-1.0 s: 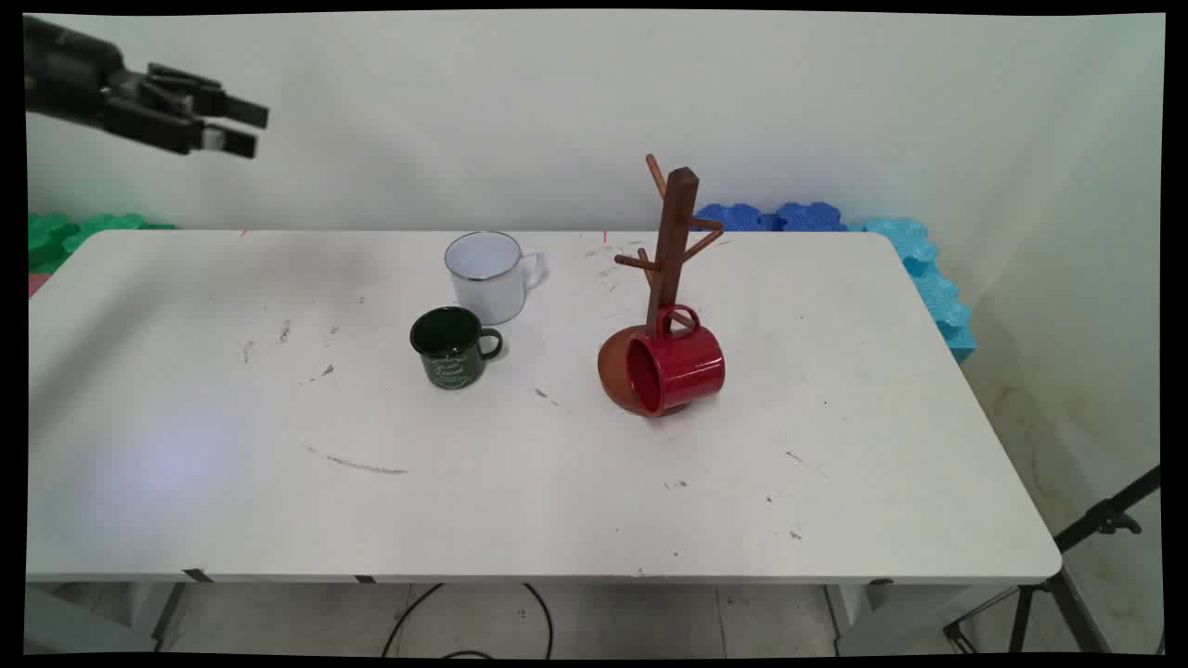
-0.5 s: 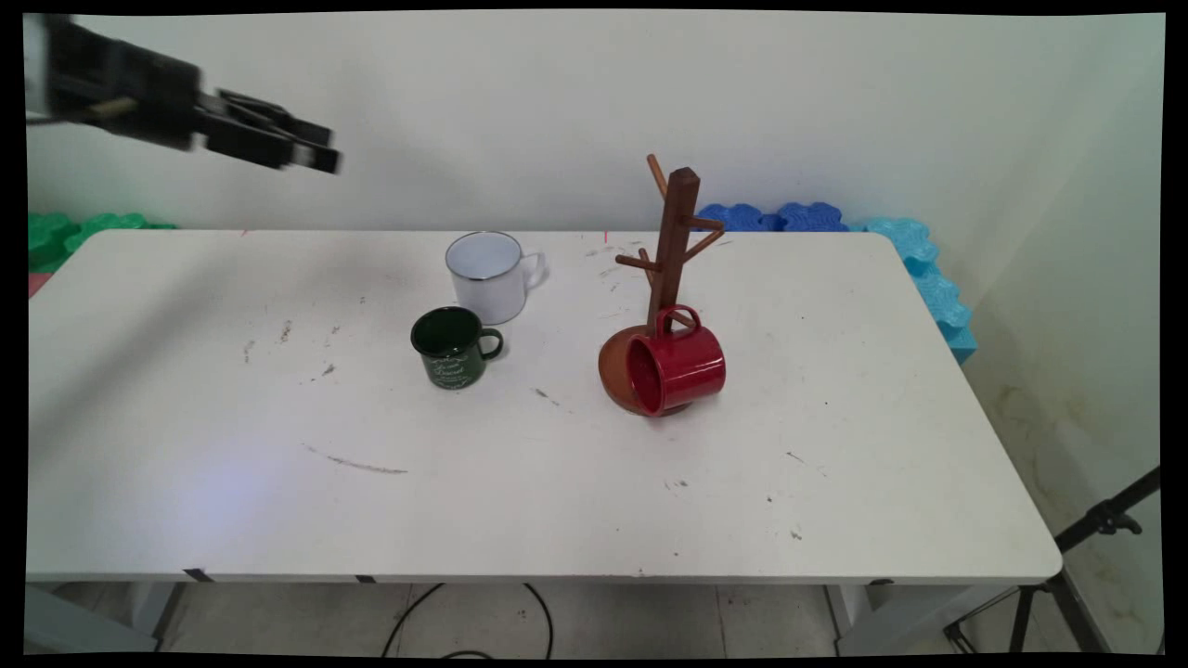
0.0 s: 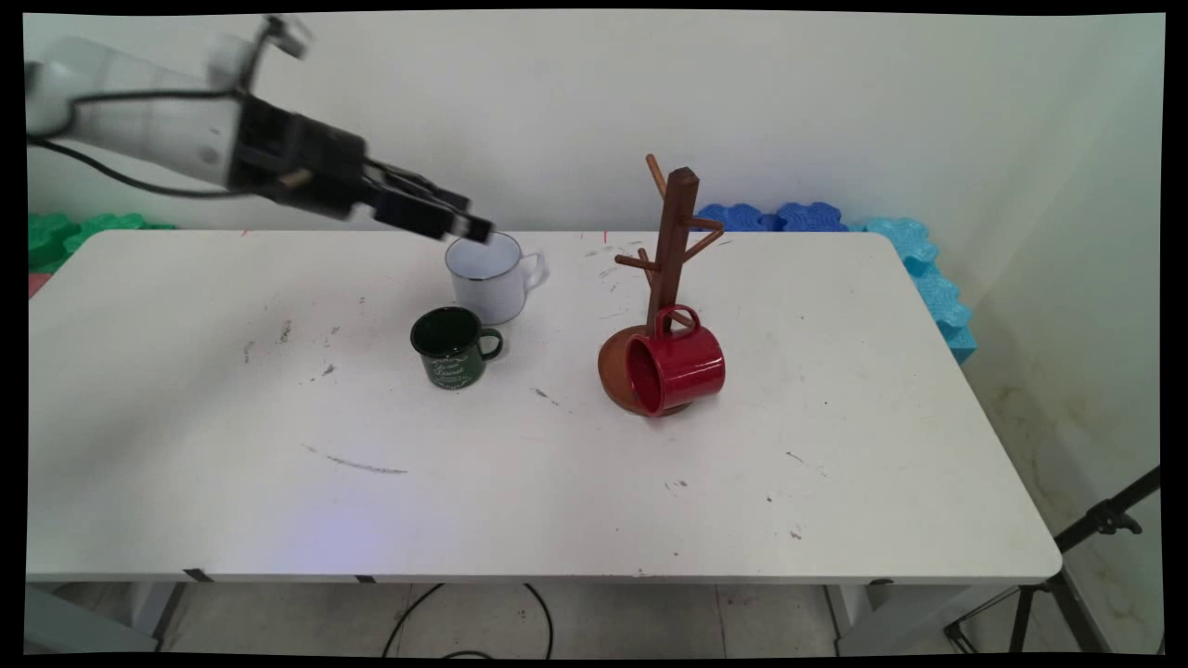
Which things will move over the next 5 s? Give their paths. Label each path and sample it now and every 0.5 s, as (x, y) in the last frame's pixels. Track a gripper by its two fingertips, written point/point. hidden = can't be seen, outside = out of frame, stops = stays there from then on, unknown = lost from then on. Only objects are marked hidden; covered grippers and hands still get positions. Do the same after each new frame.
robot gripper: (490, 232)/(468, 206) (552, 276)/(530, 252) (613, 321)/(592, 297) (668, 360)/(647, 338) (694, 380)/(670, 358) (697, 396)/(673, 367) (709, 391)/(683, 366) (716, 402)/(690, 371) (708, 399)/(697, 382) (709, 396)/(701, 384) (712, 403)/(705, 391)

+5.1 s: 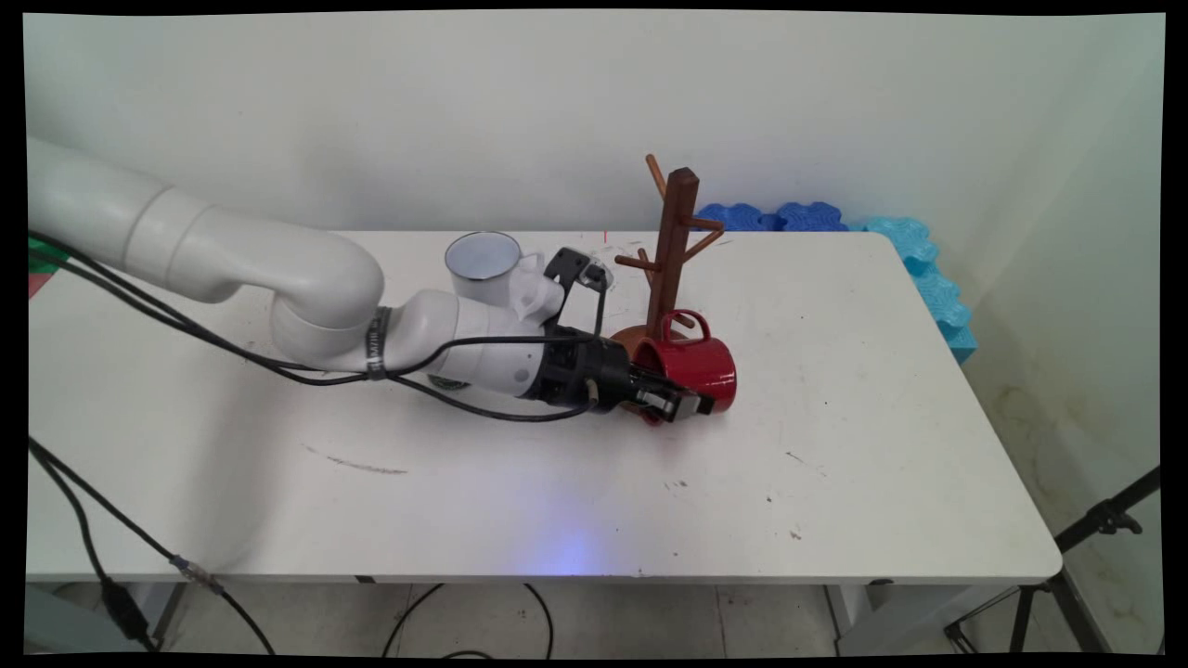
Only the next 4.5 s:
red mug: (687, 373) (693, 365) (690, 362) (636, 355) (563, 348) (487, 346) (442, 353) (438, 377) (453, 392) (463, 404)
robot gripper: (713, 405)/(705, 392) (717, 394)/(709, 383) (709, 393)/(703, 382) (647, 391)/(645, 380) (563, 388)/(565, 377) (478, 389)/(482, 378) (427, 397)/(433, 386) (424, 420)/(429, 409) (440, 433)/(443, 421) (450, 443)/(454, 432)

